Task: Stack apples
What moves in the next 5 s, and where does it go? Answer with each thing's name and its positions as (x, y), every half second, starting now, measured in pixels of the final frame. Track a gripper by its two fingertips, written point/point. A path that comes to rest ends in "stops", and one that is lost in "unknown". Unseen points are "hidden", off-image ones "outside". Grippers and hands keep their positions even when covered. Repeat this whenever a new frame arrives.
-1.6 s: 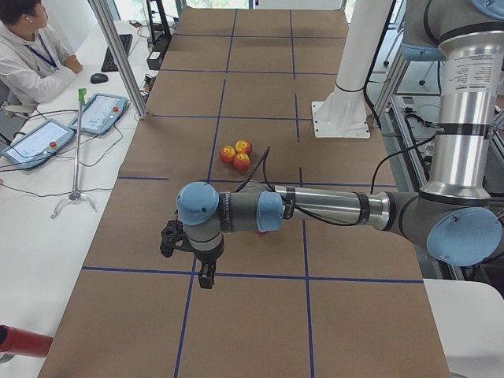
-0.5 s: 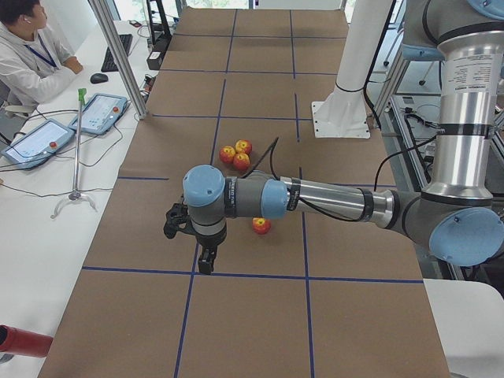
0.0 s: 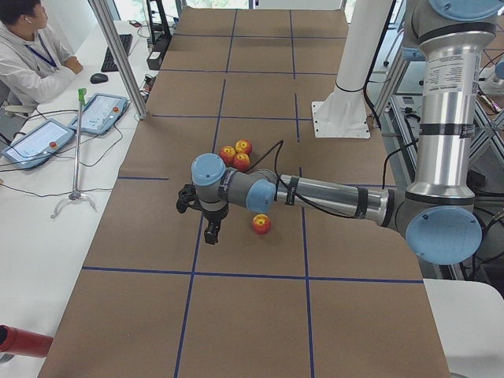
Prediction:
red-yellow apple: (261, 224) (261, 224) (261, 224) (261, 224) (261, 220) (260, 210) (256, 193) (249, 171) (242, 149) stops
black robot gripper: (210, 243)/(214, 232) (232, 235)/(235, 223) (247, 230)/(250, 219) (252, 233)/(254, 221) (255, 230)/(257, 218) (255, 220)/(257, 208) (252, 203)/(254, 192) (247, 180)/(248, 170) (242, 157)/(241, 148) (241, 152)/(240, 144) (241, 153)/(241, 144)

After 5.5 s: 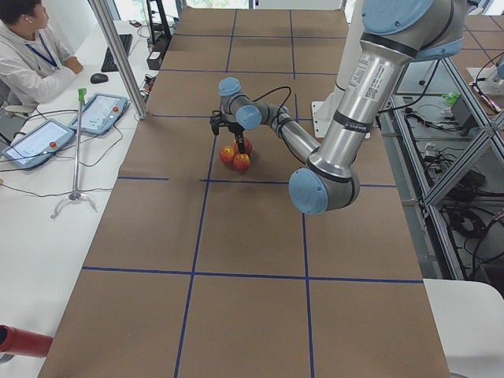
black robot gripper: (242, 154)/(241, 144) (240, 154)/(240, 144) (235, 151)/(236, 142) (230, 149)/(231, 140) (224, 147)/(226, 137) (224, 192)/(227, 181) (228, 231)/(231, 219) (235, 259)/(238, 246) (238, 277)/(242, 263) (236, 275)/(239, 261) (233, 273)/(237, 258)

